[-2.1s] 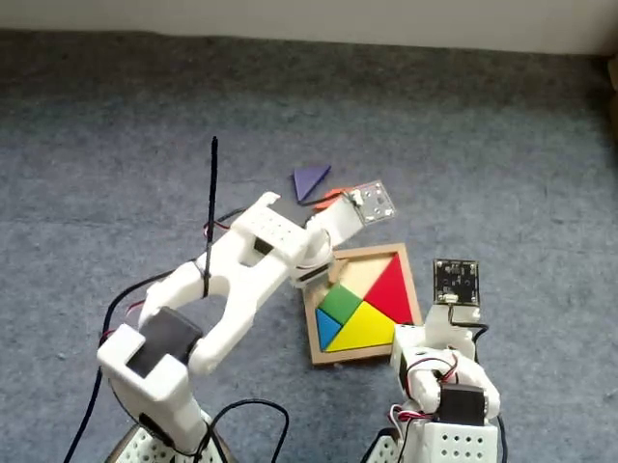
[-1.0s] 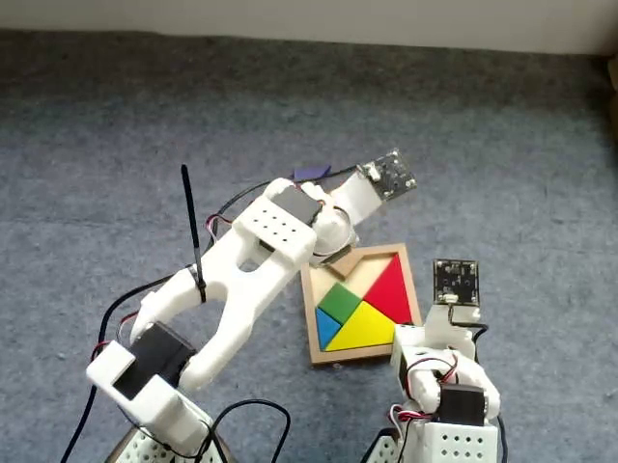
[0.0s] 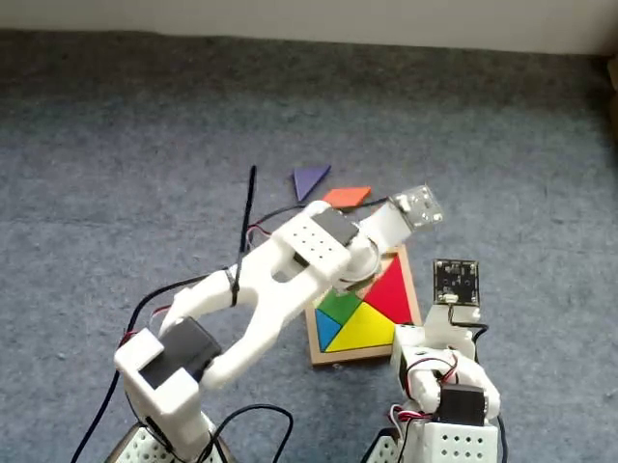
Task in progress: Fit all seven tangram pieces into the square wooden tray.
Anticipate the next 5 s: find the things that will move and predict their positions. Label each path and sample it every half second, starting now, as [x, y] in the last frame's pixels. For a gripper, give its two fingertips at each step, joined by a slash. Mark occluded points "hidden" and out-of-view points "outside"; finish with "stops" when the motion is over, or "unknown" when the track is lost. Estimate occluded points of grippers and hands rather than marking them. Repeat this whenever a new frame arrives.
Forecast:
purple triangle: [309, 179] [309, 179] [309, 179] [309, 179] [308, 179] [308, 179] [309, 176] hidden hidden [298, 162] [298, 162]
left gripper: [356, 289]/[349, 280] [302, 203]/[292, 195] [309, 192]/[292, 182] [313, 188]/[291, 174] [312, 192]/[290, 176] [310, 195]/[289, 177] [305, 192]/[292, 176] [296, 183]/[285, 170] [279, 173]/[268, 162] [273, 166]/[262, 156] [281, 165]/[269, 154]

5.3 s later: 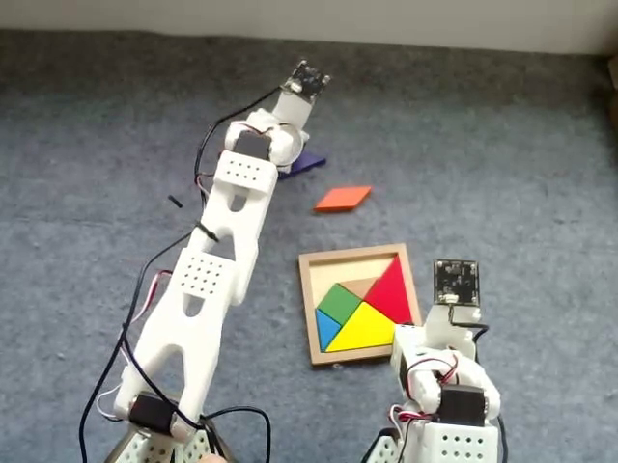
purple triangle: [298, 162] [299, 162] [300, 162] [300, 163] [300, 163] [298, 167] [284, 181] [271, 195] [260, 206] stops
left gripper: [286, 164]/[273, 152] [286, 172]/[274, 160] [287, 179]/[274, 167] [289, 180]/[276, 168] [293, 177]/[279, 165] [294, 175]/[279, 163] [282, 180]/[268, 170] [270, 186]/[257, 176] [259, 185]/[246, 177] [251, 169]/[238, 160] [250, 185]/[233, 170]

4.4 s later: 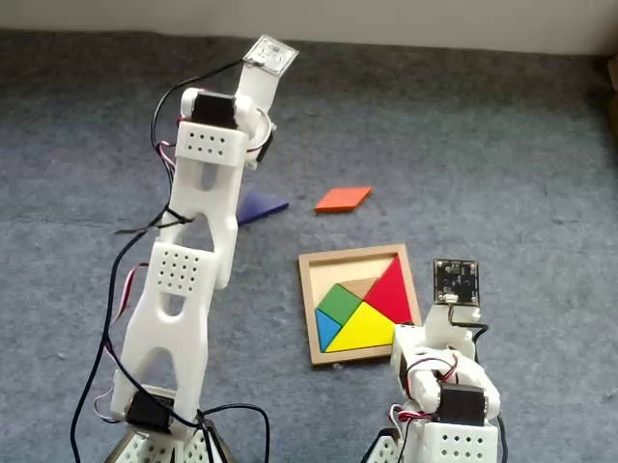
purple triangle: [260, 206] [260, 206] [260, 206] [260, 206] [259, 205] [259, 204] [260, 213] [265, 233] [300, 252] [316, 261] [319, 268]
left gripper: [252, 167]/[239, 158] [245, 176]/[231, 166] [269, 219]/[240, 187] [270, 231]/[245, 193] [270, 224]/[249, 193] [268, 215]/[252, 193] [263, 228]/[252, 201] [267, 249]/[256, 221] [307, 267]/[291, 241] [331, 270]/[306, 245] [341, 267]/[308, 242]

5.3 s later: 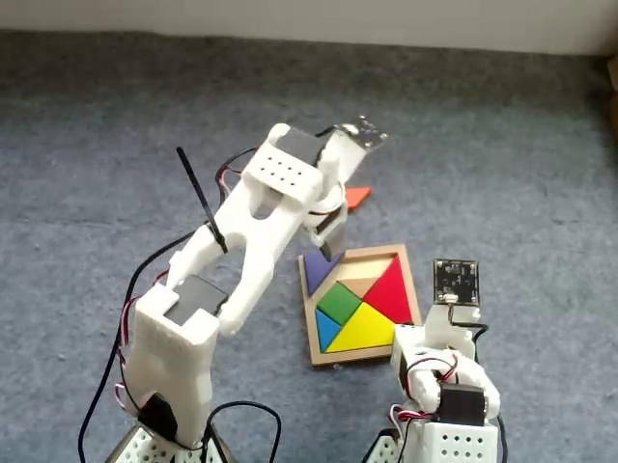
left gripper: [329, 259]/[302, 235] [322, 265]/[302, 242] [324, 277]/[307, 253] [332, 284]/[314, 260] [341, 267]/[319, 246] [341, 234]/[321, 219] [321, 211]/[305, 199] [262, 222]/[247, 214] [199, 265]/[184, 261] [197, 280]/[182, 276] [196, 289]/[181, 285]
right gripper: [408, 326]/[435, 330] [408, 326]/[435, 330] [408, 326]/[435, 330] [408, 326]/[435, 330] [408, 326]/[435, 330] [408, 326]/[435, 330] [408, 326]/[435, 330] [412, 320]/[438, 325] [431, 290]/[455, 299] [440, 257]/[463, 273] [428, 232]/[452, 248]

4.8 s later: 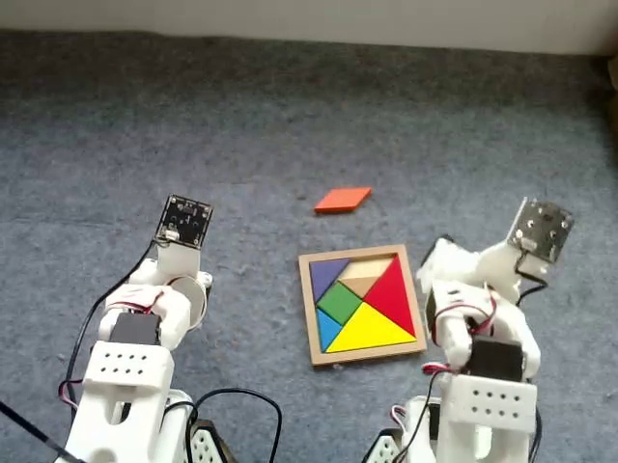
right gripper: [445, 237]/[467, 257] [402, 225]/[429, 235] [358, 212]/[390, 214] [323, 204]/[360, 198] [327, 213]/[365, 204] [347, 233]/[385, 220] [365, 240]/[397, 215] [356, 239]/[382, 202] [347, 238]/[370, 197] [344, 236]/[364, 196] [341, 233]/[359, 194]

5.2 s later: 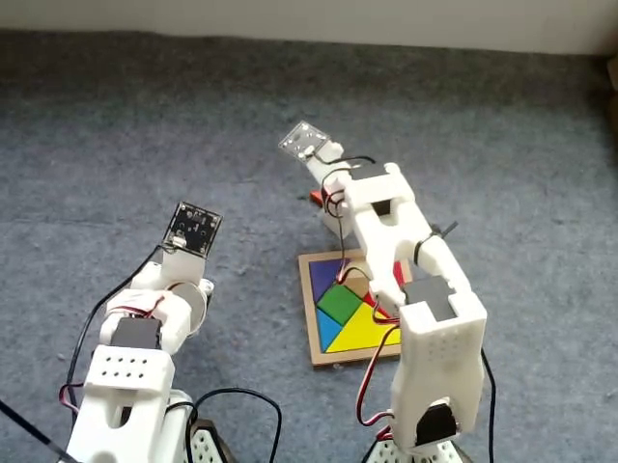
orange parallelogram: [339, 199] [345, 224] [351, 249] [357, 268] [361, 263] [364, 259] [363, 258] [357, 259] stops
right gripper: [340, 232]/[357, 194] [349, 253]/[363, 216] [358, 273]/[368, 239] [366, 288]/[374, 256] [371, 283]/[378, 254] [376, 277]/[383, 252] [375, 267]/[385, 247] [371, 255]/[386, 240] [361, 249]/[379, 237] [349, 265]/[367, 252] [349, 273]/[366, 259]

